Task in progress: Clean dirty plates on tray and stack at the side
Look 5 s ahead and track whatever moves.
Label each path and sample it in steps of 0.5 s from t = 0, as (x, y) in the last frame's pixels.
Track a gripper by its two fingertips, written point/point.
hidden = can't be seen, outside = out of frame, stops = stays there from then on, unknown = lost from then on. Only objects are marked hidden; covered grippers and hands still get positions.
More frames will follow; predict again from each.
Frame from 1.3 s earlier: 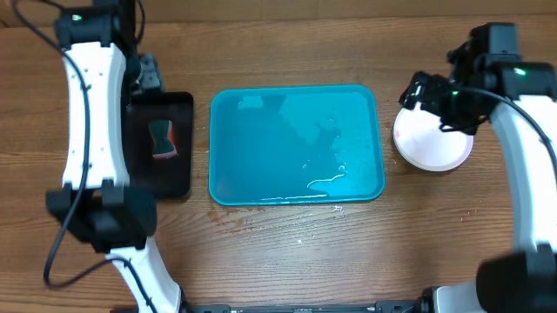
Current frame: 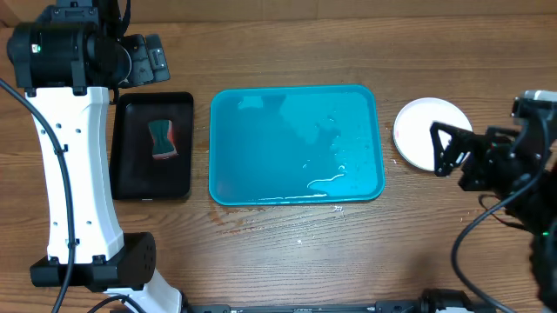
robot's left gripper: (99, 80)/(155, 66) (99, 80)/(156, 66) (99, 80)/(156, 66) (99, 80)/(156, 66) (103, 79)/(159, 66) (97, 138)/(163, 128) (63, 167)/(130, 148) (110, 166)/(165, 157) (136, 176)/(188, 175) (151, 183)/(199, 185) (152, 182)/(200, 185)
robot's right gripper: (428, 130)/(482, 131) (396, 170)/(443, 160) (387, 183)/(431, 174) stops

